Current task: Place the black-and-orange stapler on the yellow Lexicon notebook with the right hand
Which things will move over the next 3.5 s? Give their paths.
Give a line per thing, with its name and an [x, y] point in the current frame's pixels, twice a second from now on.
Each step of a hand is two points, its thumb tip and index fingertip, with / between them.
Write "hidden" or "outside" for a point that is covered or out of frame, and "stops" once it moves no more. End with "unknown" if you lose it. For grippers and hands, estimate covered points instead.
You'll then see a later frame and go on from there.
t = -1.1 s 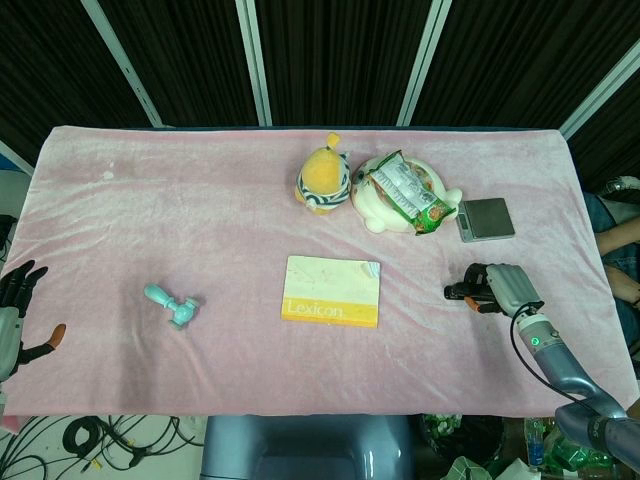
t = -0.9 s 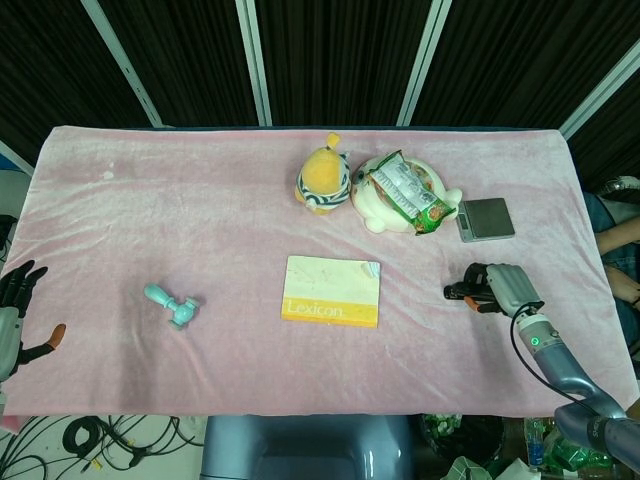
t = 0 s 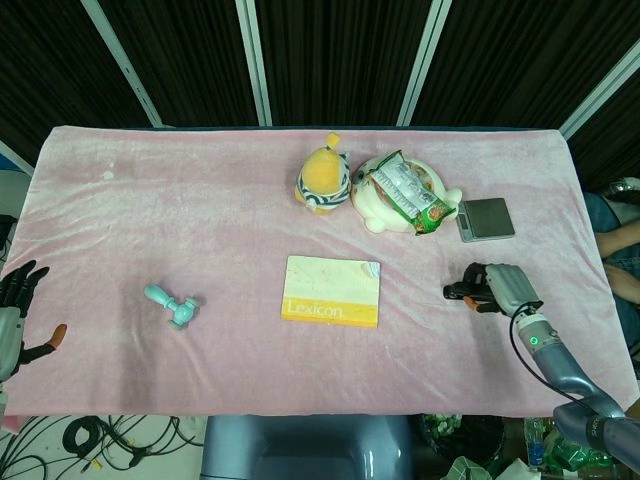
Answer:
black-and-orange stapler: [468, 292] [464, 291] [429, 290] [378, 282] [338, 282] [327, 282] stops
right robot hand: [464, 297]/[462, 285] [460, 296]/[458, 283] [427, 296]/[424, 282] [375, 287]/[373, 273] [334, 288]/[334, 274] [322, 288]/[323, 274] [322, 291]/[322, 276] [326, 293]/[321, 258]

